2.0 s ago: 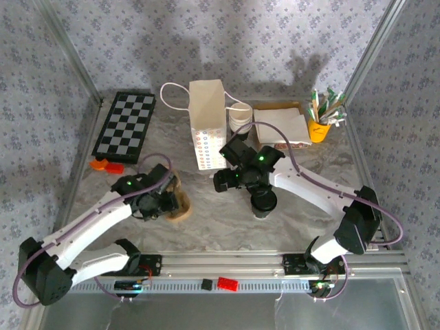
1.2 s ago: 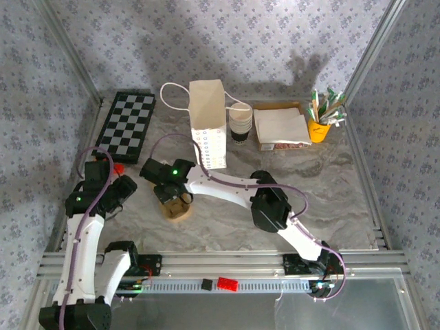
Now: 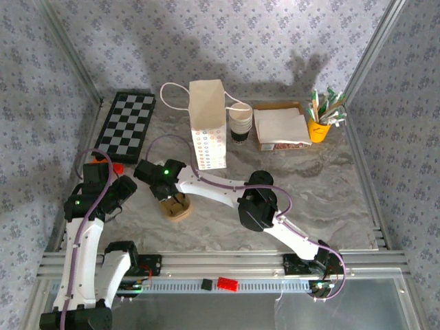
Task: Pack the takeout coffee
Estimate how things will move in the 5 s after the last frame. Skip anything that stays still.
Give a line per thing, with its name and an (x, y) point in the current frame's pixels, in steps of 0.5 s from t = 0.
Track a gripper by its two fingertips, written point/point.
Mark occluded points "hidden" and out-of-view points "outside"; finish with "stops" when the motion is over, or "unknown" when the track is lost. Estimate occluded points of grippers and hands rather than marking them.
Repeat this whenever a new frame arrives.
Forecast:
white paper bag: (208, 124) (208, 124) (208, 124) (208, 124) (208, 124) (208, 124) (208, 124) (208, 124) (208, 124) (208, 126) (210, 139)
brown pulp cup carrier: (170, 194) (169, 193) (169, 194) (170, 196) (170, 198) (174, 197) (208, 177) (241, 161) (255, 155) (258, 154) (263, 158)
robot's left gripper: (115, 200)/(128, 187) (116, 198)/(129, 185) (115, 200)/(128, 187) (115, 199)/(128, 186) (115, 199)/(128, 186) (113, 191)/(127, 179) (106, 154)/(121, 143) (165, 114)/(181, 111) (181, 101)/(194, 102) (187, 109)/(187, 109) (193, 120)/(193, 120)
robot's right gripper: (165, 193)/(173, 189) (164, 188)/(171, 185) (166, 195)/(173, 190) (166, 198)/(174, 192) (166, 199)/(174, 192) (168, 197)/(175, 191) (196, 174)/(205, 170) (241, 157)/(250, 156) (250, 153)/(259, 153) (252, 154)/(260, 153) (256, 155)/(265, 155)

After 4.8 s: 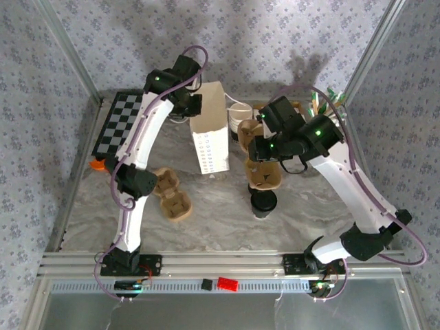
white paper bag: (209, 127) (212, 157) (214, 166) (216, 171) stops
brown pulp cup carrier: (259, 155) (269, 163) (270, 166) (257, 162) (232, 153) (217, 149) (216, 153) (216, 157) (212, 155) (209, 153) (213, 157)
robot's left gripper: (190, 113)/(190, 113) (192, 137)/(192, 137) (192, 151)/(192, 151) (186, 157)/(196, 153) (188, 153)/(193, 151) (191, 153)/(191, 153) (191, 153)/(191, 153) (188, 154)/(188, 154) stops
robot's right gripper: (253, 154)/(262, 153) (263, 161)/(272, 161) (266, 164)/(275, 164) (255, 161)/(264, 161) (226, 149)/(235, 148) (209, 145)/(218, 144) (210, 141)/(219, 140) (209, 151)/(218, 150) (209, 157)/(217, 156) (203, 150)/(211, 150) (209, 153)/(217, 152)

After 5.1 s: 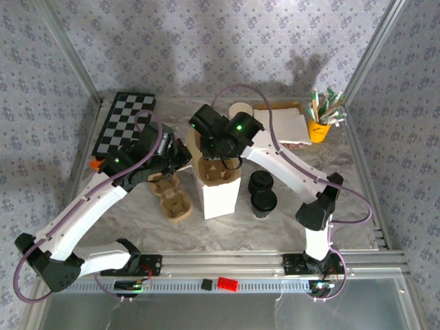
brown pulp cup carrier: (214, 157) (214, 159) (213, 161) (214, 163) (215, 165) (215, 167) (214, 169) (219, 174) (219, 177) (219, 182) (219, 183)
robot's left gripper: (187, 155)/(187, 155) (184, 153)/(190, 149) (167, 134)/(177, 129) (177, 137)/(189, 133) (179, 138)/(187, 137) (183, 142)/(186, 142) (182, 140)/(183, 140) (183, 141)/(183, 140) (182, 140)/(182, 140) (181, 140)/(181, 140) (174, 134)/(178, 133)
robot's right gripper: (210, 152)/(218, 152) (207, 156)/(215, 156) (209, 156)/(217, 155) (209, 157)/(217, 156) (210, 162)/(218, 161) (212, 162)/(219, 162) (211, 167)/(218, 166) (216, 173)/(224, 172) (214, 172)/(226, 171) (209, 162)/(224, 161) (207, 152)/(224, 150)

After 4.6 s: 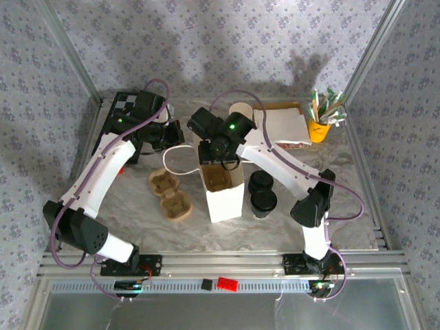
white paper bag: (220, 175) (220, 175) (220, 175) (220, 175) (220, 174) (219, 173) (220, 165) (222, 160) stops
brown pulp cup carrier: (219, 183) (219, 183) (219, 183) (219, 184) (219, 184) (219, 183) (220, 176) (221, 172) stops
robot's left gripper: (181, 140)/(181, 140) (170, 133)/(175, 131) (147, 142)/(155, 140) (165, 163)/(177, 161) (185, 164)/(203, 163) (195, 159)/(199, 159) (193, 147)/(193, 147) (193, 144)/(202, 143) (190, 147)/(203, 145) stops
robot's right gripper: (207, 159)/(223, 158) (208, 152)/(226, 149) (220, 161)/(240, 155) (222, 170)/(242, 162) (247, 177)/(268, 170) (265, 188)/(287, 183) (258, 197)/(282, 193) (253, 204)/(279, 196) (253, 205)/(276, 194) (254, 202)/(274, 192) (256, 199)/(274, 191)

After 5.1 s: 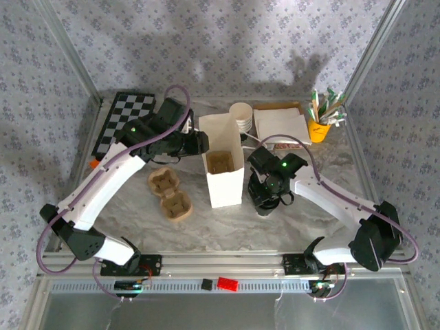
black lidded coffee cup: (266, 202) (271, 203) (275, 203) (276, 204) (276, 204) (277, 203) (279, 202) (280, 201) (280, 200) (281, 199) (284, 194)
robot's left gripper: (190, 147)/(204, 145) (189, 147)/(203, 145) (188, 148)/(202, 145) (186, 148)/(202, 146) (185, 150)/(202, 148) (185, 150)/(202, 148) (185, 150)/(202, 148) (185, 151)/(202, 149) (185, 152)/(201, 149) (185, 152)/(201, 149) (180, 153)/(199, 150)
robot's right gripper: (257, 199)/(275, 191) (265, 194)/(285, 194) (265, 193)/(289, 197) (266, 195)/(290, 193) (267, 200)/(290, 194) (269, 202)/(290, 195) (271, 197)/(291, 196) (270, 196)/(294, 196) (271, 194)/(293, 193) (272, 195)/(292, 194) (275, 188)/(294, 188)

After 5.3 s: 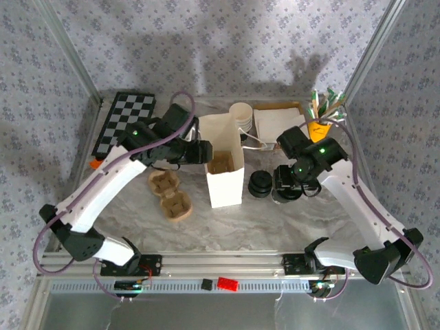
white paper bag: (222, 160) (222, 160) (221, 161) (220, 162) (222, 160) (228, 157) (230, 157) (230, 159) (230, 160) stops
brown pulp cup carrier: (221, 172) (221, 171) (220, 172) (219, 172) (220, 170) (226, 166) (228, 167) (229, 169) (229, 171) stops
black lidded coffee cup: (286, 190) (280, 181) (267, 173) (256, 163) (247, 155) (235, 153) (234, 160) (234, 163) (233, 167) (232, 170) (233, 174)
robot's left gripper: (187, 155)/(206, 154) (199, 158)/(207, 159) (198, 159)/(198, 159) (195, 159)/(195, 159) (199, 159)/(199, 159) (205, 157)/(205, 157) (209, 159)/(209, 159) stops
robot's right gripper: (280, 185)/(300, 186) (279, 179)/(299, 178) (262, 169)/(282, 166) (257, 162)/(276, 160) (249, 148)/(268, 149) (233, 148)/(251, 149) (228, 158)/(246, 157) (225, 164)/(242, 162) (223, 167)/(240, 165) (225, 172)/(241, 170) (228, 180)/(244, 177)

